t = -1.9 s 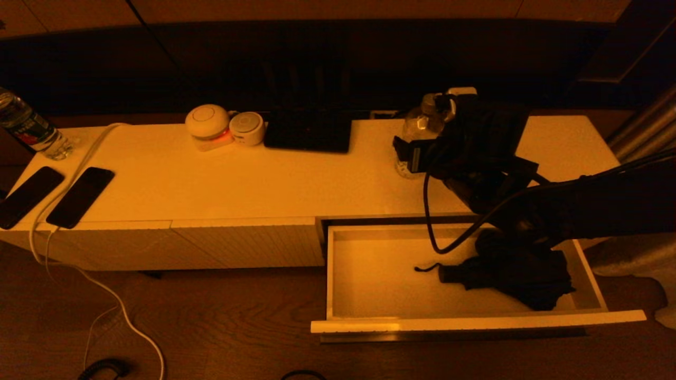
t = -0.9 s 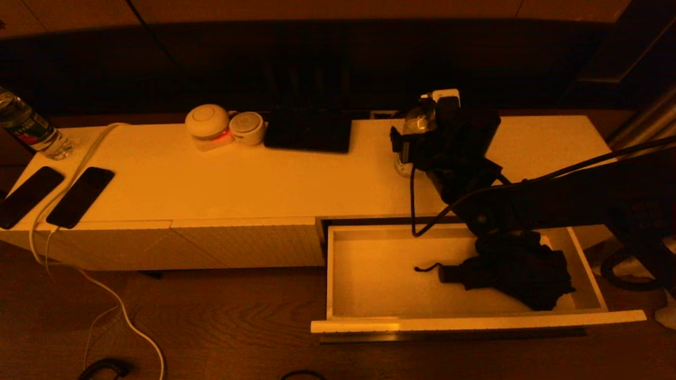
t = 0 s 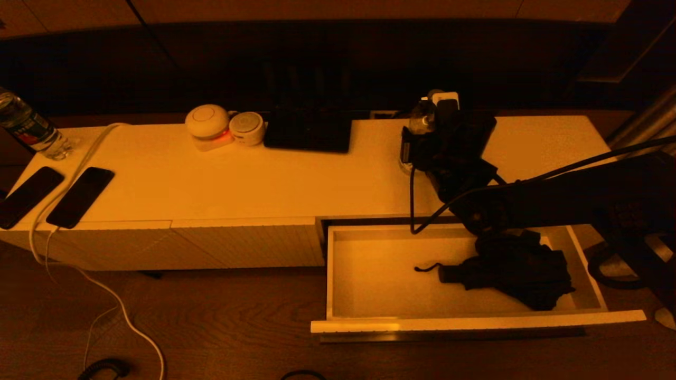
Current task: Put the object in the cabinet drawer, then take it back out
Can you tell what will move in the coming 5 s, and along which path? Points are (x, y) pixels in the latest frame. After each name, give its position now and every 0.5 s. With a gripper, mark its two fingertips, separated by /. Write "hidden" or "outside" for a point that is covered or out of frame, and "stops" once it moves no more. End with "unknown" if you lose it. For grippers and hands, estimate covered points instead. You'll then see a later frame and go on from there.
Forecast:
clear plastic bottle with white label: (420, 136) (425, 146) (458, 201) (465, 232) (467, 259) (470, 285) (458, 287) (444, 286) (425, 284) (412, 288) (409, 294)
robot's right gripper: (402, 128)/(427, 127) (407, 138)/(431, 135) (430, 201)/(452, 185) (457, 262)/(465, 230) (457, 291)/(456, 260) (461, 297)/(455, 267) (456, 301)/(449, 273) (438, 296)/(433, 268) (431, 301)/(425, 261) (426, 301)/(419, 253) (430, 292)/(428, 236)

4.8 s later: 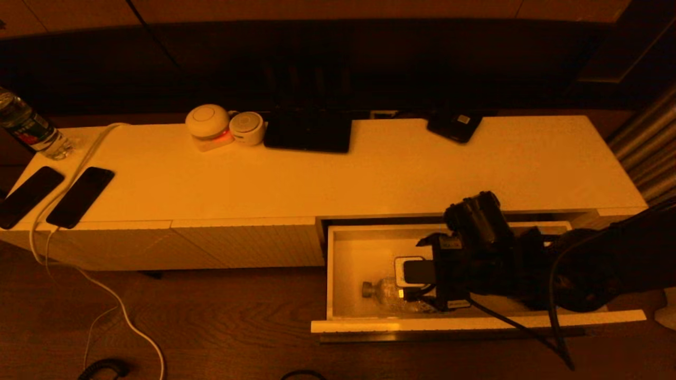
clear plastic bottle with white label: (409, 294) (410, 294) (410, 294) (410, 294) (410, 294) (409, 289) (408, 283) (406, 275) (405, 255) hidden hidden
white cabinet drawer: (464, 279) (464, 279) (464, 279) (464, 279) (464, 279) (463, 275) (462, 271) (461, 264) (457, 246) (453, 237) (450, 228)
black folded umbrella: (512, 269) (512, 269) (512, 269) (512, 269) (512, 269) (511, 265) (509, 260) (506, 252) (499, 234) hidden hidden
robot's right gripper: (422, 296)/(419, 244) (460, 289)/(459, 245) (514, 339)/(514, 337) outside outside (496, 359)/(496, 357) (485, 336)/(486, 335) (474, 310)/(474, 309) (467, 280)/(467, 279) (463, 258)/(464, 257) (453, 238)/(454, 237)

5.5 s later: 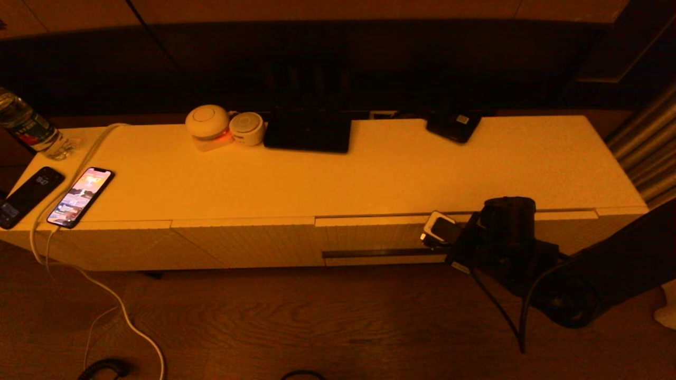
robot's right gripper: (448, 228)/(448, 227) (457, 234)/(457, 233) (500, 273)/(501, 271) (565, 339)/(566, 337) (588, 364)/(588, 362) (595, 376)/(595, 375) outside/(591, 379) outside/(589, 379) outside outside outside

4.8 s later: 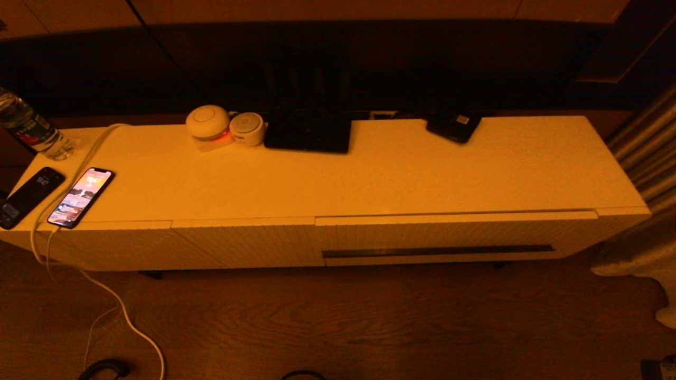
robot's right gripper: outside outside outside outside/(563, 357) outside/(497, 326) (476, 369)/(466, 306) (465, 351)/(461, 293) (472, 351)/(464, 295) (466, 335)/(457, 282) (458, 325)/(451, 275) (455, 315)/(450, 268)

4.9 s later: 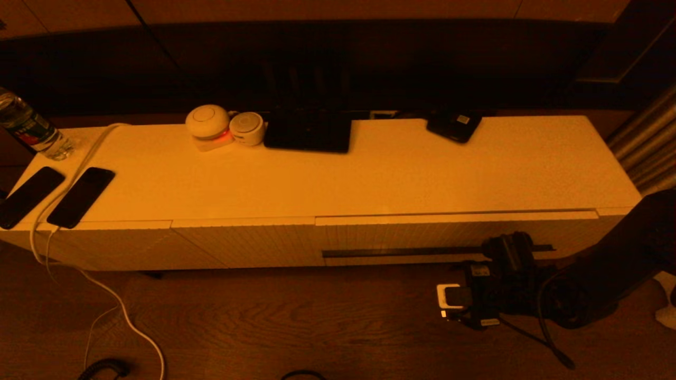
robot's right gripper: (455, 316)/(450, 269) (450, 304)/(447, 259) (449, 303)/(447, 259) (449, 299)/(447, 255) (445, 294)/(443, 251) (446, 299)/(444, 256) (445, 301)/(443, 258) (445, 292)/(444, 249) (445, 287)/(445, 245) (444, 288)/(444, 247) (449, 308)/(447, 265)

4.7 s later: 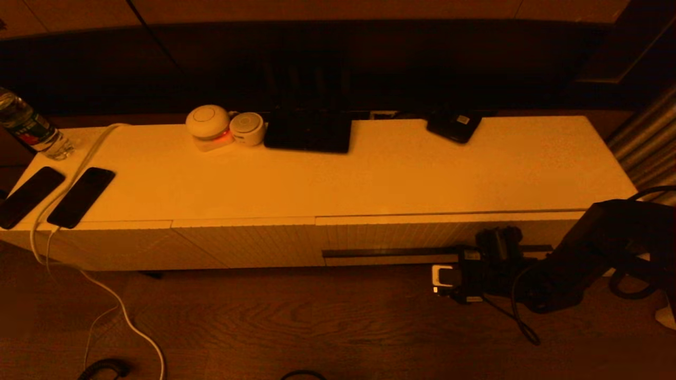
clear plastic bottle with white label: hidden (399, 231) (399, 248) (399, 257) stops
white cabinet drawer: (447, 220) (450, 228) (455, 242) (457, 250) stops
black folded umbrella: hidden (494, 216) (499, 230) (502, 241) stops
robot's right gripper: (446, 296)/(445, 255) (453, 317)/(450, 273) (466, 359)/(457, 306) (483, 358)/(476, 299) (516, 310)/(517, 299) (510, 289)/(511, 288) (475, 275)/(476, 274) (465, 271)/(466, 271) (466, 274)/(467, 274) (473, 269)/(474, 269) (475, 259)/(476, 259)

